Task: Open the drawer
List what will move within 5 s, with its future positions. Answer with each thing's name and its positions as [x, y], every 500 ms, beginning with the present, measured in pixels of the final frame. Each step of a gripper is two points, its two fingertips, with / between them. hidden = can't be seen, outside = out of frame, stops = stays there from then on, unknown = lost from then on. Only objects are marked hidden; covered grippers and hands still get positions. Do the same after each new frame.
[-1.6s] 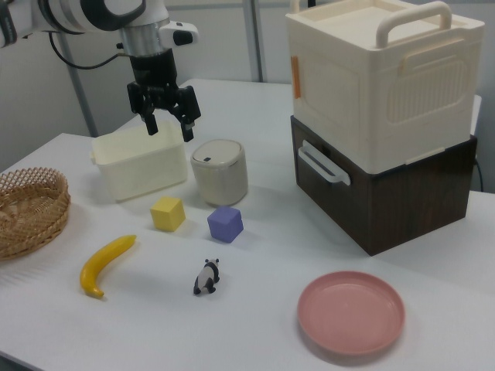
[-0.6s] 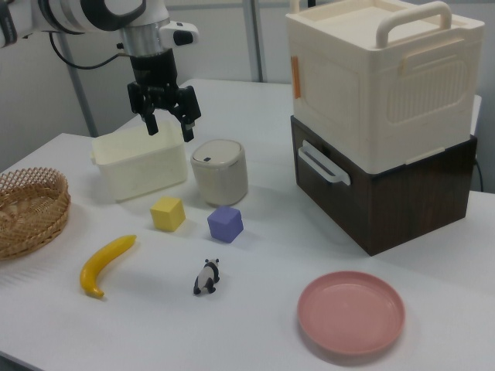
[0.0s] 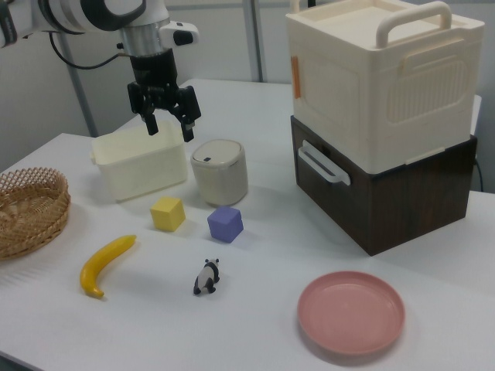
gripper: [189, 140]/[157, 135] [189, 140]/[156, 135] [188, 140]/[156, 135] [186, 139]/[153, 134] [186, 140]/[153, 135] [186, 140]/[154, 135] [187, 142]/[154, 137] [199, 138]/[162, 137] [242, 152]/[206, 159] [269, 145]/[235, 160] [294, 145]/[264, 166]

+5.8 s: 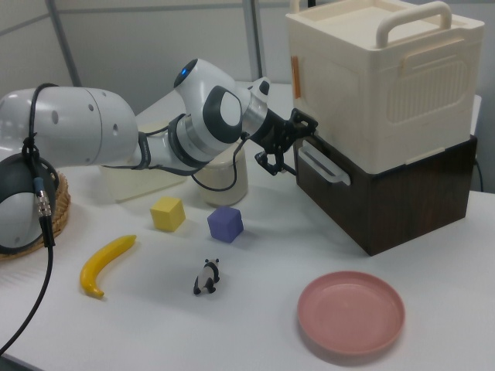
wooden drawer with white handle: [357, 155] [357, 155] [357, 155] [357, 155] [357, 155] [342, 160] [326, 167] [315, 171] stops
gripper: [321, 143]/[297, 172] [319, 155]/[298, 181] [321, 164]/[304, 185] [321, 166]/[314, 176] [320, 167]/[316, 173] [316, 169]/[312, 174] [289, 177]/[285, 183] [276, 180]/[272, 185] [271, 165]/[252, 186] [229, 158]/[200, 170] [193, 149]/[160, 150]

